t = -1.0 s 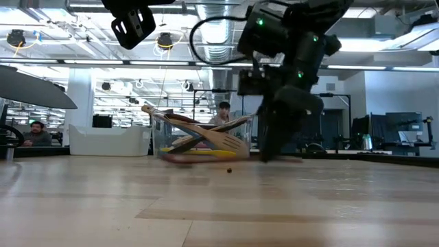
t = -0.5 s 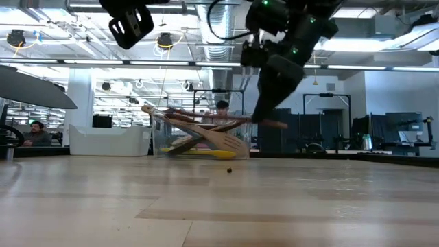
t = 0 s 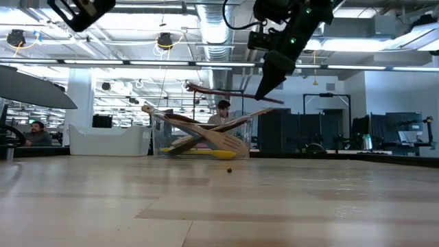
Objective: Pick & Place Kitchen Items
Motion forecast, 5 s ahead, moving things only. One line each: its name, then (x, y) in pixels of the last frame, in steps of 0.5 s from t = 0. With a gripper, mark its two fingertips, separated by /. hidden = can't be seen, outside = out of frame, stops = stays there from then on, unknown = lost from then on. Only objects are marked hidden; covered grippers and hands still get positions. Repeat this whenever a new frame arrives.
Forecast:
dark wooden spatula: (232, 94) (230, 114) (227, 127) (221, 129) (218, 131) stops
robot's left gripper: outside outside outside outside outside outside (181, 12)/(180, 11) outside (191, 6)/(191, 6) outside outside
robot's right gripper: (257, 100)/(257, 100) (253, 98)/(253, 97) (255, 115)/(255, 115) (255, 112)/(252, 109) (270, 84)/(269, 84) (291, 38)/(291, 38) (300, 36)/(300, 36) (303, 38)/(303, 38) (317, 28)/(317, 28) (333, 30)/(333, 30) (361, 14)/(361, 14)

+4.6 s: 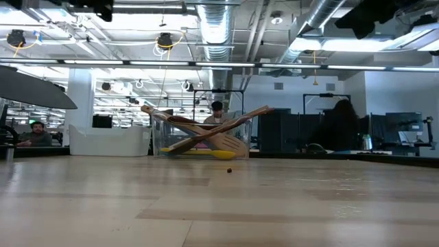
robot's left gripper: outside outside outside (100, 2)/(100, 2) (108, 24)/(107, 24) (108, 24)/(107, 24) (110, 31)/(110, 31) (114, 43)/(113, 43) (115, 49)/(115, 48) stops
robot's right gripper: (336, 26)/(336, 26) (369, 11)/(369, 11) (406, 6)/(406, 6) (379, 7)/(379, 7) (345, 37)/(345, 37) (336, 63)/(336, 63) (335, 72)/(335, 72) stops

